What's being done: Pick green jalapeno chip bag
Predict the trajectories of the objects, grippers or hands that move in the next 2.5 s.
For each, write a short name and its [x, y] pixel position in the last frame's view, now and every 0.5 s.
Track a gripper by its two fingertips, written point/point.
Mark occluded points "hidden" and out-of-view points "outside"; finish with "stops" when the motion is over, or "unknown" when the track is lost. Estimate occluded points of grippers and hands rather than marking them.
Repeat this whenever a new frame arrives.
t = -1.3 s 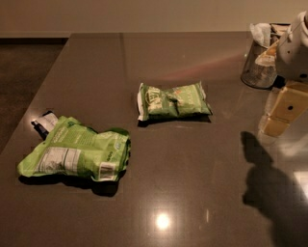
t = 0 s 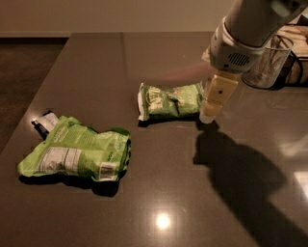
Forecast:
green jalapeno chip bag: [173, 102] [173, 102] [173, 102] [173, 102] [174, 98] [175, 93]
robot gripper: [206, 121]/[203, 107] [184, 116]/[183, 97] [173, 117]/[174, 93] [178, 119]/[178, 94] [179, 112]/[179, 93] [180, 101]/[179, 91]

